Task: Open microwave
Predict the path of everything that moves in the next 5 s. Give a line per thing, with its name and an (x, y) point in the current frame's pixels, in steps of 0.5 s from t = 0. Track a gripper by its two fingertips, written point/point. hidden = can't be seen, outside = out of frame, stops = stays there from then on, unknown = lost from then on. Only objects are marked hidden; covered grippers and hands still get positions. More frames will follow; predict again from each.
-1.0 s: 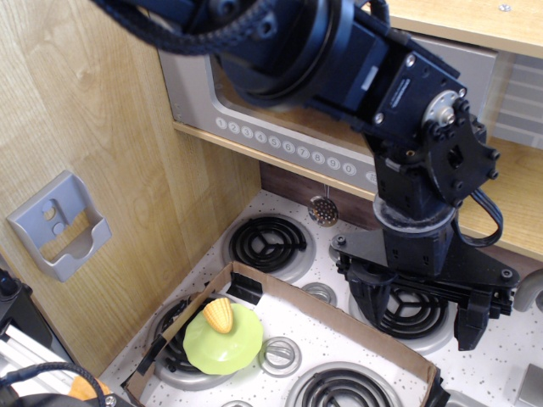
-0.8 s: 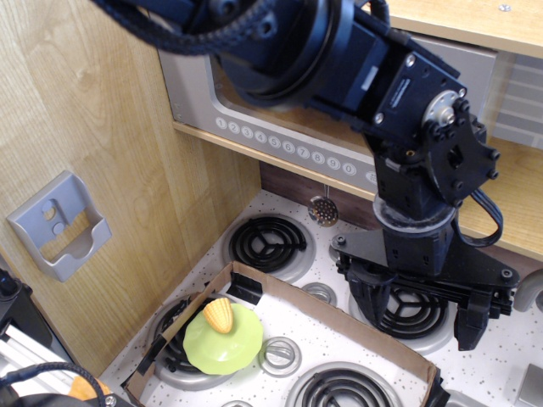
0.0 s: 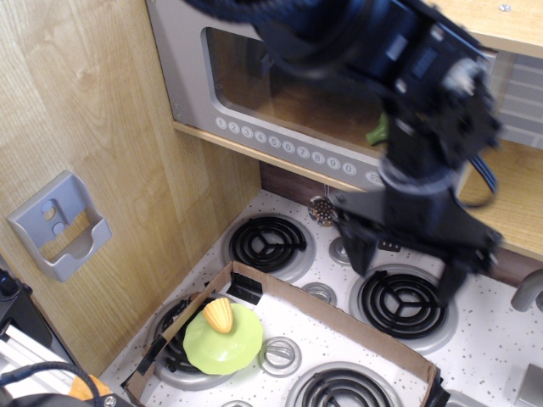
gray microwave door: (314, 98) (314, 98) (314, 98) (314, 98) (314, 98) (314, 98) (310, 105) (301, 119) (298, 122) stops
black robot gripper: (361, 275)/(444, 304) (351, 218)/(425, 240) (361, 172)/(433, 192) (380, 163)/(452, 185) (387, 149)/(450, 168) (394, 145)/(440, 158) (386, 159)/(422, 168) (365, 204)/(414, 213) (376, 300)/(477, 317) (439, 258)/(504, 278) (502, 217)/(532, 239)

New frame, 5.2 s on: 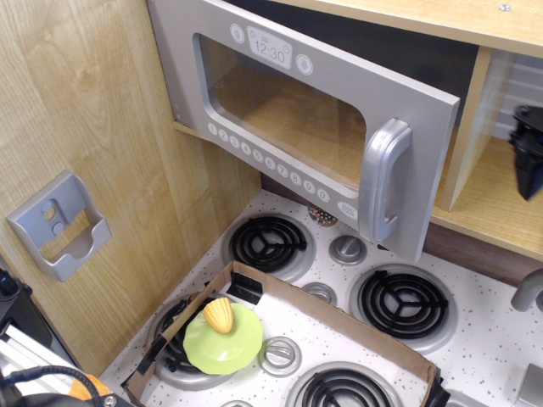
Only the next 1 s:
gray microwave door: (298, 122) (283, 134) (269, 146)
black robot gripper: (527, 200)/(541, 224) (441, 215)/(481, 239) (355, 229)/(419, 254)

